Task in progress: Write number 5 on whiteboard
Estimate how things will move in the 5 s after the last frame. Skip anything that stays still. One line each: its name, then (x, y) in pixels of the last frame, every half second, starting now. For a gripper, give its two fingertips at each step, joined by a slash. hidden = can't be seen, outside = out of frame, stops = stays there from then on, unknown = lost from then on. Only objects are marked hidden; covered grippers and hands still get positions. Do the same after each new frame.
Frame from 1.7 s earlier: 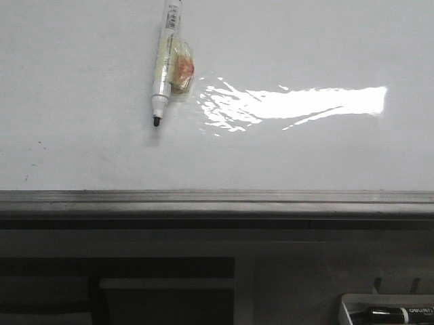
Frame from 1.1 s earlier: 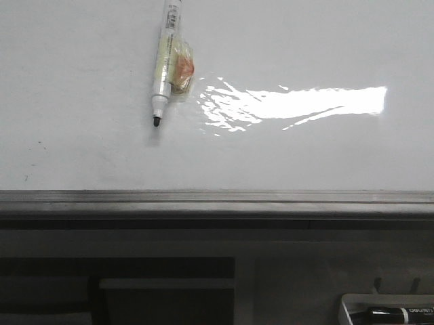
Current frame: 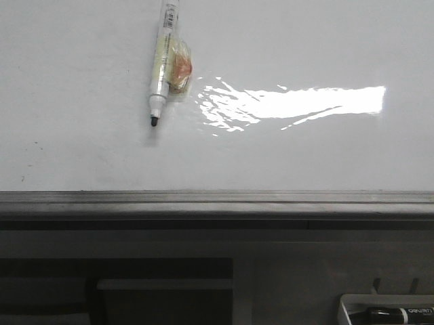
white marker with taped red magnet: (167, 60) (167, 60) (167, 60) (167, 64) (168, 83) (168, 92) (169, 102) (171, 109) (178, 116) (202, 127) (231, 69)
left gripper: outside outside (126, 72)/(89, 86) (185, 104)/(150, 110) (157, 138)/(137, 126) (145, 150)/(133, 124) (132, 162)/(130, 123) (126, 171)/(128, 122) (122, 153)/(125, 100) (101, 70)/(102, 7) outside
right gripper: outside outside outside outside outside outside outside (159, 105)/(188, 93) (173, 116)/(194, 102) (189, 144)/(209, 125) outside

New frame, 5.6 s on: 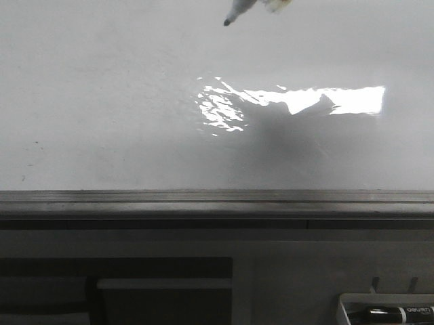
white marker with taped red magnet: (266, 0) (244, 0) (243, 3) (249, 13) (250, 41) (283, 61) (274, 92) (260, 45) (260, 10) (244, 30) (255, 22)
right gripper: outside outside (245, 3)/(259, 0) (245, 10)/(258, 5) (243, 38)/(257, 30) (276, 58)/(290, 49) (265, 88)/(281, 80) outside outside (237, 28)/(252, 19) (248, 18)/(262, 11)

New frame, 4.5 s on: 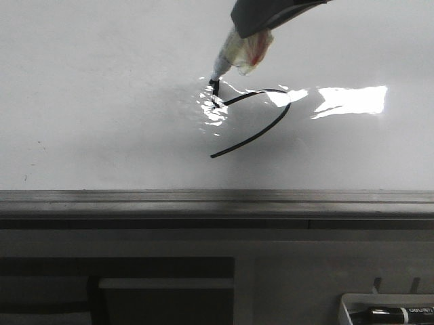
white marker with taped red magnet: (244, 30) (255, 22) (281, 24) (297, 25) hidden hidden hidden hidden (184, 53) (171, 45) (160, 40)
left gripper: outside outside outside outside outside outside outside outside (78, 66)/(103, 26) (107, 88)/(116, 45) (133, 110)/(126, 62)
right gripper: (237, 28)/(252, 19) (248, 18)/(262, 11) (274, 18)/(288, 12) (290, 18)/(304, 13) outside outside outside outside (172, 49)/(198, 35) (156, 39)/(185, 27) (144, 31)/(175, 20)

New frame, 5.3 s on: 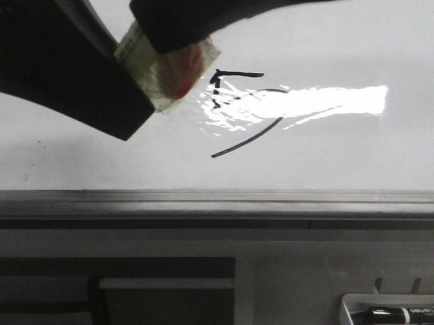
white marker with taped red magnet: (160, 42) (157, 44) (166, 30) (142, 0) (144, 21) (146, 43) (147, 62) (145, 70) stops
left gripper: (140, 124)/(128, 71) (136, 129)/(125, 74) (146, 113)/(126, 74) (164, 17)/(145, 26) (163, 48)/(144, 56) (162, 80)/(143, 87) (163, 105)/(141, 111) (176, 96)/(135, 108) (192, 67)/(112, 93) outside outside

